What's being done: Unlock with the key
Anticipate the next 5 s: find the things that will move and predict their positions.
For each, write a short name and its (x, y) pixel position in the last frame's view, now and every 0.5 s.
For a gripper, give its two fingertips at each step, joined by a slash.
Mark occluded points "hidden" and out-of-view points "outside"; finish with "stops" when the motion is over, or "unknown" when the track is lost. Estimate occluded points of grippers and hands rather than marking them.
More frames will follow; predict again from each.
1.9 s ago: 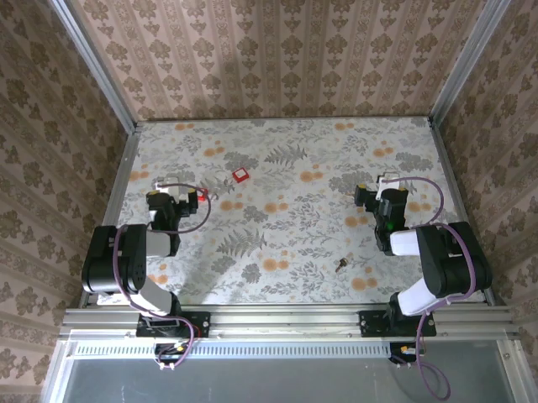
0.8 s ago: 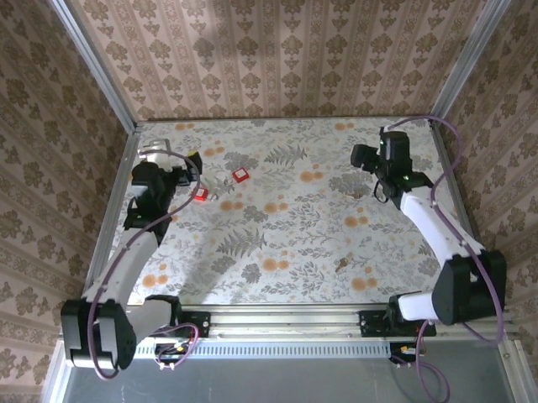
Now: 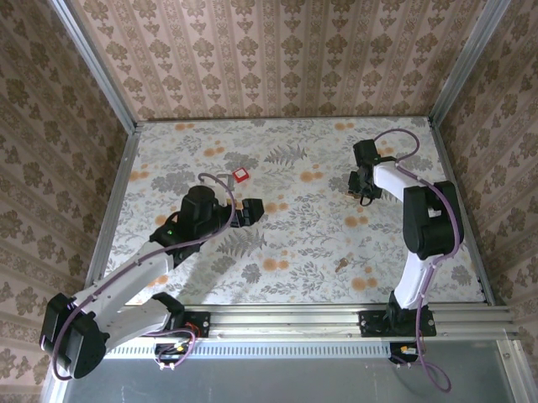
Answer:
small metal key: (355, 196) (355, 196) (349, 188) (326, 177) (310, 183) (303, 188) (298, 191) (292, 197) (286, 204) (279, 212) (278, 212)
robot's left gripper: (237, 202)/(261, 203) (237, 205)/(261, 205) (257, 205)/(277, 201) (289, 199)/(299, 192) (295, 194)/(302, 189) (291, 193)/(298, 188) (284, 195)/(291, 191) (287, 189)/(290, 188) (288, 192)/(288, 192) (278, 201)/(279, 201) (267, 206)/(267, 206)
robot's right gripper: (356, 190)/(366, 192) (358, 191)/(363, 193) (358, 191)/(358, 191) (326, 176)/(327, 176) (308, 182)/(309, 182) (306, 183)/(306, 183) (303, 186)/(303, 186) (302, 187)/(302, 187) (297, 191)/(300, 195) (284, 188)/(295, 201) (280, 190)/(296, 200)

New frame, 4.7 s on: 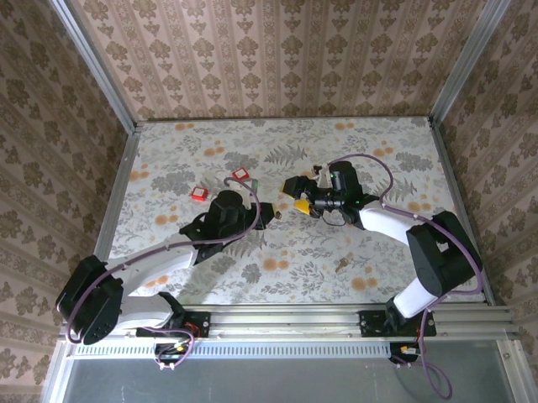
small metal key: (277, 215) (279, 210) (282, 206) (284, 202) (285, 203) (284, 203) (283, 203) (281, 203) (280, 203) (282, 204) (287, 207)
robot's left gripper: (273, 207)/(273, 207) (266, 205)/(266, 205) (276, 197)/(276, 197) (284, 197)/(284, 197) (285, 199)/(285, 199) (287, 199)/(287, 199) (285, 197)/(285, 197) (278, 198)/(278, 198) (278, 197)/(278, 197) (279, 198)/(279, 198) (271, 198)/(276, 195)
robot's right gripper: (281, 190)/(294, 204) (279, 191)/(296, 198) (287, 207)/(299, 211) (288, 207)/(295, 210) (287, 206)/(290, 208) (287, 206)/(289, 207) (287, 205)/(288, 206) (286, 207)/(287, 209) (282, 206)/(284, 207) (282, 206)/(283, 208) (287, 210)/(287, 210)

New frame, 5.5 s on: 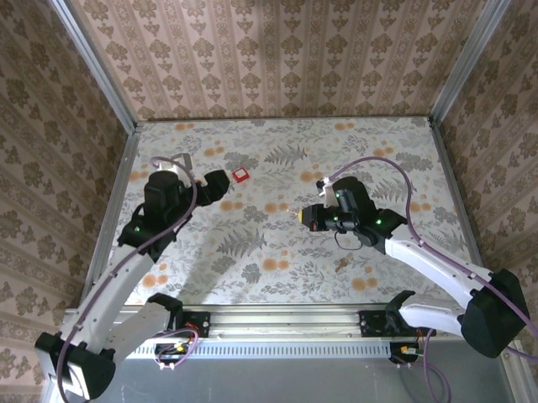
small metal key: (294, 212) (297, 225) (295, 226) (298, 230) (299, 233) (299, 234) (299, 232) (301, 233) (300, 235) stops
red padlock: hidden hidden (202, 195) (206, 194) (214, 195) (225, 197) (234, 199) (233, 199) stops
robot's left gripper: (201, 182)/(225, 175) (183, 186)/(209, 180) (183, 198)/(206, 191) (192, 200)/(212, 193) (197, 188)/(217, 183) (211, 192)/(231, 190) (210, 192)/(232, 191) (222, 187)/(244, 199) (221, 194)/(240, 208) (221, 195)/(237, 207) (222, 195)/(231, 201)
robot's right gripper: (300, 215)/(301, 215) (303, 229)/(304, 229) (300, 229)/(301, 229) (304, 234)/(304, 234) (304, 235)/(305, 235) (304, 236)/(305, 236) (304, 235)/(305, 235) (306, 235)/(307, 235) (306, 239)/(307, 239) stops

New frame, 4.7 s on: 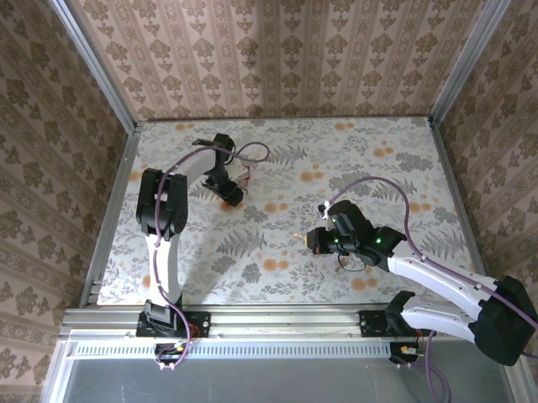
small metal key: (301, 237) (298, 239) (295, 238) (294, 237) (289, 233) (286, 229) (283, 225) (266, 226) (261, 220) (266, 212) (265, 208)
red padlock: (231, 197) (230, 195) (230, 192) (226, 190) (223, 201) (224, 209) (245, 194) (252, 194) (252, 191) (250, 196) (249, 199)
robot's left gripper: (222, 194)/(235, 204) (222, 195)/(231, 201) (221, 188)/(237, 197) (224, 187)/(236, 193) (221, 199)/(230, 202) (222, 206)/(230, 205) (241, 191)/(248, 187) (252, 194)/(254, 187) (253, 190)/(252, 183) (252, 197)/(250, 189) (250, 200)/(249, 192)
robot's right gripper: (307, 239)/(308, 239) (304, 242)/(305, 242) (300, 240)/(300, 239) (300, 239)/(300, 239) (296, 238)/(296, 238) (292, 231)/(292, 231) (285, 227)/(286, 227) (267, 231)/(268, 231) (267, 223)/(268, 223) (273, 211)/(274, 210) (271, 211)/(271, 211)

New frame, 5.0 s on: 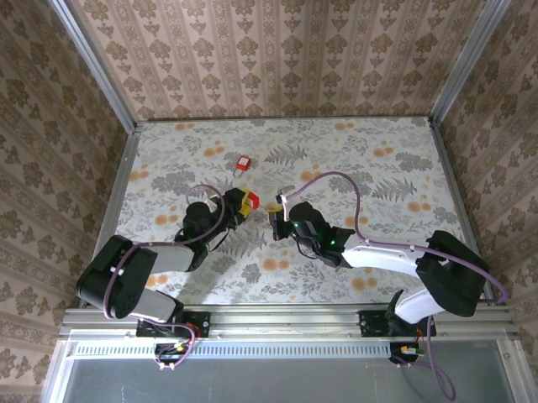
small metal key: (265, 208) (262, 207) (261, 206) (258, 206) (256, 208) (252, 210) (251, 212) (256, 213) (262, 210) (259, 201) (255, 192)
red padlock: (249, 199) (246, 200) (245, 199) (242, 200) (239, 200) (237, 202) (235, 204) (240, 207) (250, 205) (250, 196) (245, 185)
robot's left gripper: (250, 199)/(249, 192) (247, 201)/(246, 193) (245, 200)/(244, 192) (241, 202)/(240, 194) (239, 201)/(239, 193) (236, 203)/(235, 195) (234, 205)/(233, 198) (240, 207)/(240, 199) (247, 208)/(249, 200) (249, 202)/(250, 195) (245, 182)/(246, 178)
robot's right gripper: (271, 211)/(271, 211) (267, 209)/(268, 209) (265, 209)/(265, 209) (262, 210)/(262, 210) (260, 211)/(261, 211) (257, 213)/(258, 213) (254, 214)/(254, 214) (258, 216)/(259, 216) (265, 217)/(266, 216) (262, 210)/(263, 209) (256, 196)/(257, 196)

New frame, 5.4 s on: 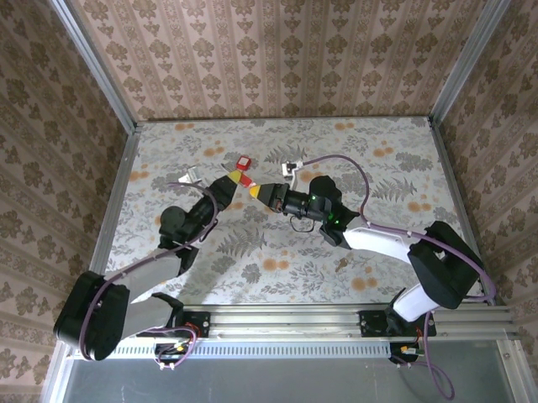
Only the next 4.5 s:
small metal key: (251, 186) (257, 193) (262, 201) (267, 208) (272, 212) (272, 212) hidden (250, 230) (253, 220) (264, 214)
red padlock: (241, 178) (249, 184) (257, 191) (265, 197) (270, 201) hidden (261, 200) (245, 219) (249, 209) (261, 203)
robot's left gripper: (239, 175)/(240, 174) (239, 180)/(240, 180) (252, 187)/(256, 186) (259, 190)/(267, 190) (267, 194)/(277, 194) (266, 191)/(277, 191) (255, 196)/(264, 195) (239, 214)/(247, 212) (241, 206)/(247, 204) (260, 198)/(267, 197)
robot's right gripper: (251, 191)/(252, 192) (246, 200)/(250, 202) (268, 209)/(278, 208) (272, 241)/(284, 230) (268, 232)/(280, 220) (268, 220)/(276, 214) (263, 219)/(267, 216) (265, 199)/(272, 197) (279, 216)/(294, 209) (285, 231)/(300, 221)

